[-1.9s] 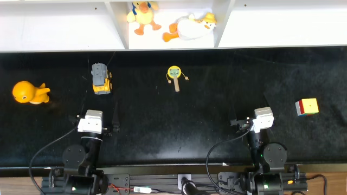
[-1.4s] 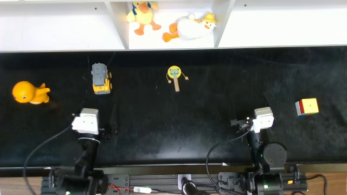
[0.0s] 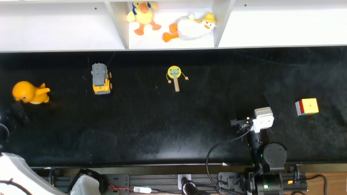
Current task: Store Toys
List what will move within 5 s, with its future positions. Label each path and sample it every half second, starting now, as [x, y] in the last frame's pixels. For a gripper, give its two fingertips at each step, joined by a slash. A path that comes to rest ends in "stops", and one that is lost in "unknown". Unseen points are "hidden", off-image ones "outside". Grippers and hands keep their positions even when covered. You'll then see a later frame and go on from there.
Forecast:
orange dinosaur toy: [30, 93] [30, 93] [30, 93] [33, 76] [36, 60] [37, 47] [37, 36] [39, 36] [39, 34] stops
robot's left gripper: outside/[22, 101] [10, 97]/[37, 90] [25, 93]/[29, 92] [31, 80]/[33, 80] [29, 61]/[31, 61] [31, 48]/[33, 47] [32, 38]/[34, 37] [33, 38]/[35, 37] [33, 35]/[36, 34] [36, 32]/[41, 30] [27, 36]/[53, 26]

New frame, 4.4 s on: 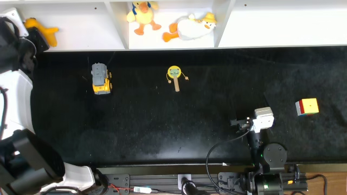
grey and yellow toy truck: [101, 79] [101, 79] [101, 79] [101, 79] [101, 79] [102, 79] [102, 82] [95, 78] [91, 50] [91, 32] [93, 29]
robot's left gripper: [36, 32]/[39, 31] [28, 35]/[50, 26] [29, 44]/[55, 33] [45, 80]/[73, 70] [84, 82]/[109, 78] [94, 80]/[113, 76] [97, 80]/[109, 78] [88, 81]/[101, 79] [81, 45]/[95, 43] [85, 31]/[99, 29] [80, 31]/[106, 28]

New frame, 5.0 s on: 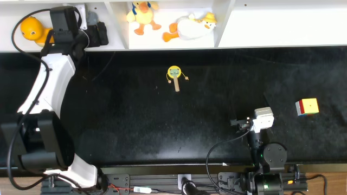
robot's left gripper: [80, 31]/[106, 28] [71, 68]/[101, 66] [71, 91]/[104, 93] [86, 98]/[116, 103] stops
robot's right gripper: [232, 100]/[263, 94] [232, 100]/[263, 94] [232, 100]/[263, 94] [232, 100]/[263, 94] [232, 100]/[263, 94] [232, 100]/[263, 94] [227, 107]/[255, 99] [210, 106]/[237, 96] [196, 104]/[224, 99] [183, 95]/[211, 94] [175, 87]/[201, 91]

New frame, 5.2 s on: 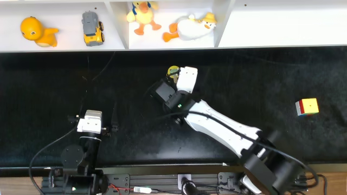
yellow rattle drum: [175, 76] [175, 76] [175, 76] [177, 77] [191, 80] [221, 87] [250, 74] [249, 39] hidden hidden [239, 24]
robot's right gripper: [174, 86]/[199, 90] [166, 88]/[191, 88] [171, 90]/[184, 89] [176, 89]/[183, 88] [179, 88]/[181, 88] [214, 103]/[217, 103] [245, 94]/[248, 95] [250, 53]/[253, 53] [241, 37]/[244, 37] [237, 39]/[245, 38] [241, 64]/[257, 63]

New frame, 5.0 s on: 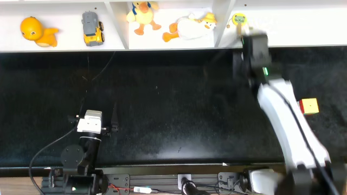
colorful puzzle cube: [307, 107] [307, 107] [307, 107] [307, 107] [307, 107] [307, 107] [307, 107] [307, 107] [306, 102] [307, 82] [309, 51]
robot's right gripper: [241, 64]/[257, 63] [245, 95]/[276, 94] [245, 91]/[277, 91] [252, 92]/[283, 92] [290, 107]/[321, 106] [305, 119]/[335, 121] [300, 111]/[328, 110] [295, 109]/[317, 109] [299, 109]/[313, 109] [303, 78]/[319, 78] [301, 53]/[317, 53]

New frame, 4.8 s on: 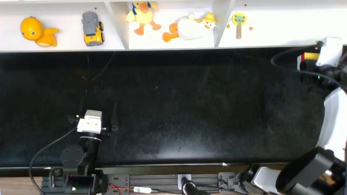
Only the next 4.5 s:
colorful puzzle cube: [310, 63] [309, 34] [300, 36] stops
robot's right gripper: [302, 65]/[318, 65] [300, 37]/[316, 35] [294, 39]/[309, 38] [294, 37]/[310, 35] [286, 38]/[314, 35] [282, 66]/[313, 65] [240, 89]/[269, 87] [237, 97]/[265, 98] stops

